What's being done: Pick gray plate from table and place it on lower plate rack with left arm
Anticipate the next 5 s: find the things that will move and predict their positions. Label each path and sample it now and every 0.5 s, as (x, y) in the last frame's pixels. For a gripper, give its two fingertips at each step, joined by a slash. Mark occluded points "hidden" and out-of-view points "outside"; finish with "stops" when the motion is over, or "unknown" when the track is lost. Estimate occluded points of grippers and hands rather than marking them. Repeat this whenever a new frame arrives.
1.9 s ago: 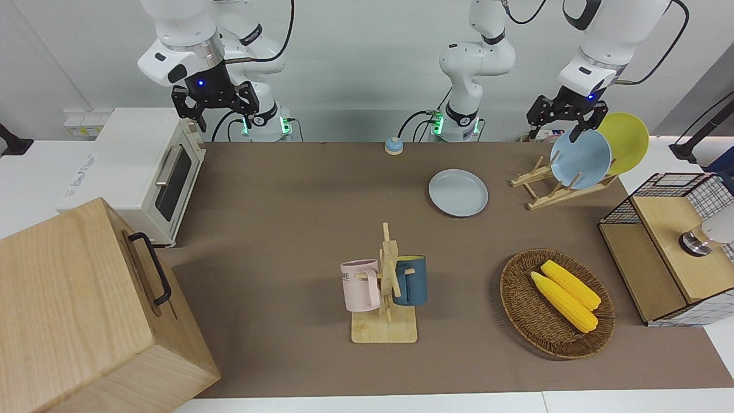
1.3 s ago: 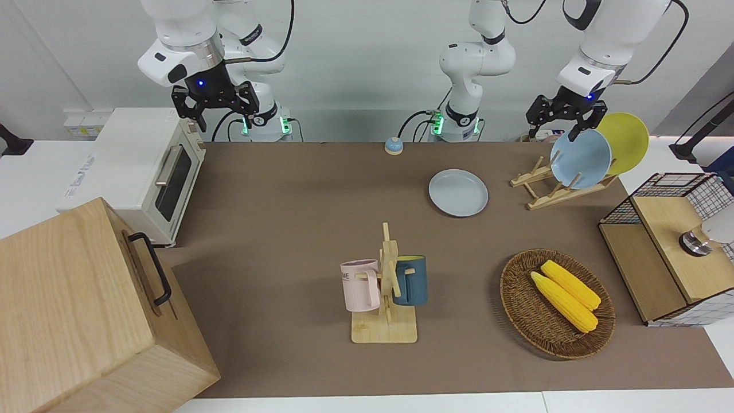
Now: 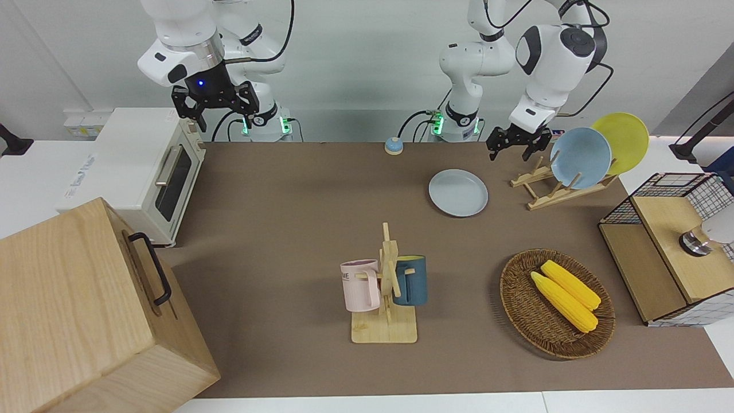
gray plate: (459, 193) (459, 193) (459, 193) (459, 193) (458, 193) (457, 193) (456, 192) (456, 192) (458, 183) (470, 168) (495, 152)
robot's left gripper: (493, 159)/(523, 159) (484, 174)/(512, 173) (477, 177)/(505, 176) (473, 184)/(500, 183) (469, 191)/(495, 191) (474, 195)/(487, 194) (480, 195)/(482, 194) (481, 191)/(482, 191) (488, 179)/(489, 179) (497, 160)/(498, 160) (521, 134)/(522, 134)

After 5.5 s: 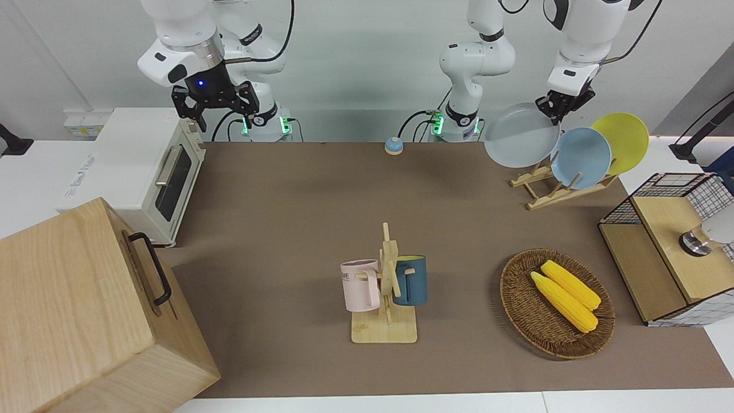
gray plate: (521, 135) (541, 139) (561, 143) (562, 151) (557, 159) (551, 165) (548, 169) stops
robot's left gripper: (556, 122)/(558, 121) (584, 113)/(585, 113) (595, 115)/(596, 114) (587, 123)/(588, 123) (577, 132)/(578, 131) (572, 136)/(573, 135) (558, 147)/(559, 147) (554, 154)/(561, 147) (545, 163)/(568, 139) (533, 163)/(560, 139) (502, 144)/(535, 132)

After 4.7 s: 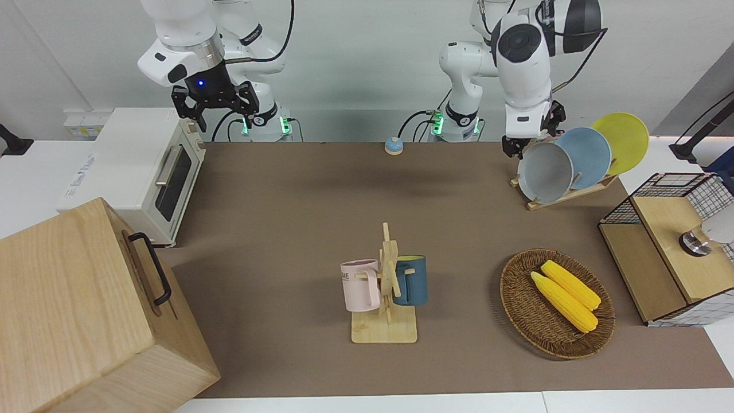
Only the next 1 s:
robot's left gripper: (521, 156)/(551, 135) (492, 133)/(527, 129) (510, 128)/(547, 130)

